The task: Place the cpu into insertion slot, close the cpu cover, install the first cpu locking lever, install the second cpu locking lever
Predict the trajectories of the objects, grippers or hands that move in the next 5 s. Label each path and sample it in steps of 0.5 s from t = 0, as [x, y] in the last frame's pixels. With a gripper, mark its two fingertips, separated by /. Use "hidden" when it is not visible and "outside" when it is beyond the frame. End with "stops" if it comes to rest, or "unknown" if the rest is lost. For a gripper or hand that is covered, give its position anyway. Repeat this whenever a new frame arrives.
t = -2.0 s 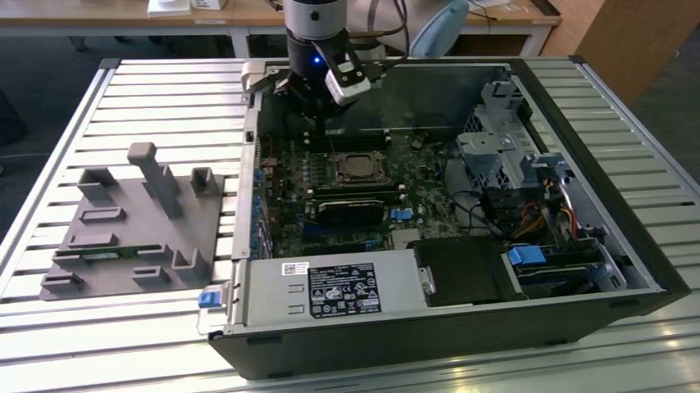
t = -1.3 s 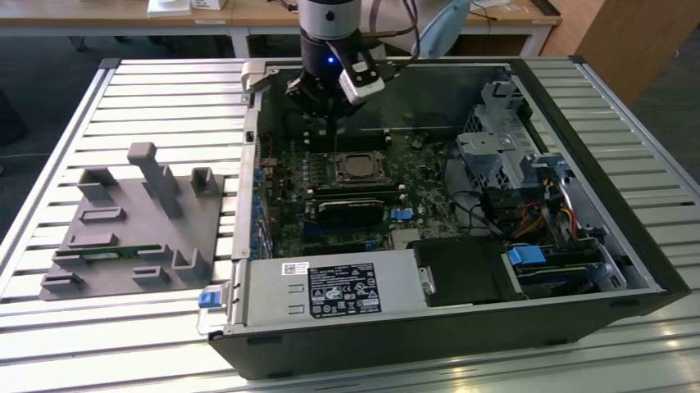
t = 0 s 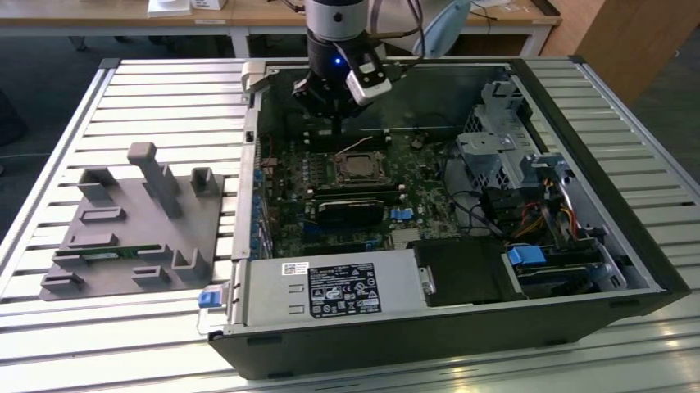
gripper: [337, 133]/[337, 133] [337, 131]/[337, 131] [339, 132]/[339, 132] [340, 133]/[339, 133] [340, 134]/[340, 134] [340, 135]/[340, 135] [341, 136]/[340, 136] [342, 137]/[342, 137] [346, 138]/[346, 138] [351, 138]/[351, 138] [353, 138]/[353, 138]

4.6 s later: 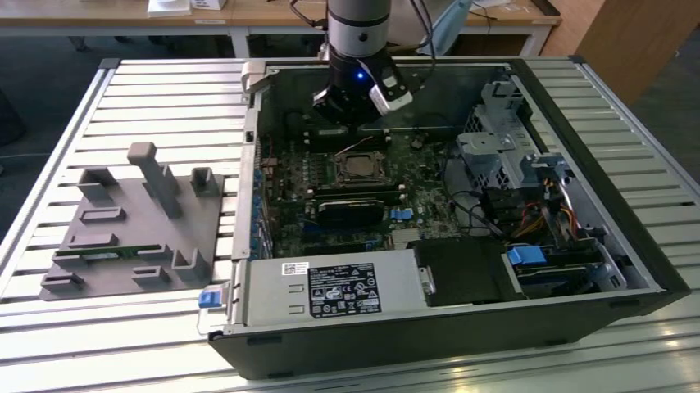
second metal cpu locking lever: [382, 168] [382, 168] [382, 168] [382, 168] [382, 168] [368, 170] [360, 171] stops
gripper: [352, 138]/[351, 138] [354, 138]/[353, 138] [356, 138]/[356, 138] [357, 138]/[357, 138] [358, 138]/[358, 138] [360, 139]/[360, 139] [364, 140]/[364, 140] [365, 141]/[365, 141] stops

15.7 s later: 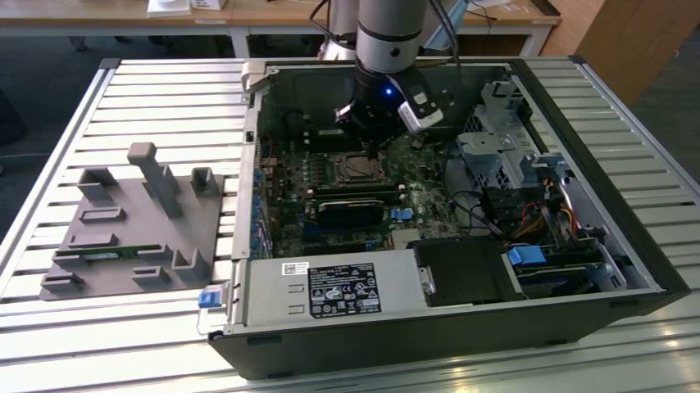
gripper: [372, 156]/[371, 156] [372, 159]/[372, 159] [373, 159]/[372, 159] [374, 165]/[374, 165] [375, 170]/[374, 170] [370, 172]/[370, 172] [361, 173]/[361, 173] [358, 175]/[357, 175] [357, 173]/[357, 173] [355, 176]/[355, 176] [352, 179]/[351, 179]

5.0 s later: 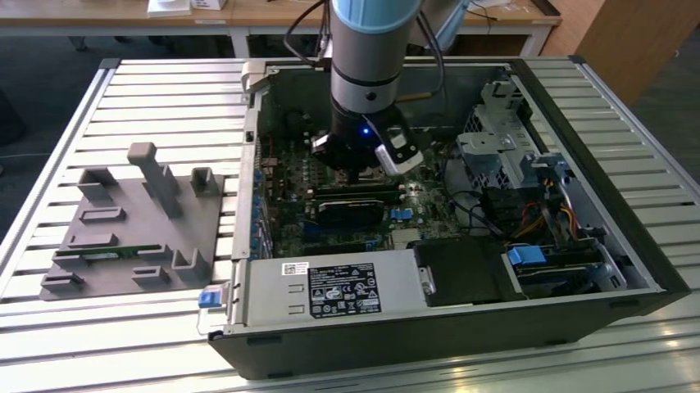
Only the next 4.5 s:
gripper: [352, 179]/[351, 179] [351, 181]/[351, 181] [351, 180]/[351, 180] [348, 181]/[347, 181] [344, 182]/[344, 182] [343, 184]/[342, 184] stops

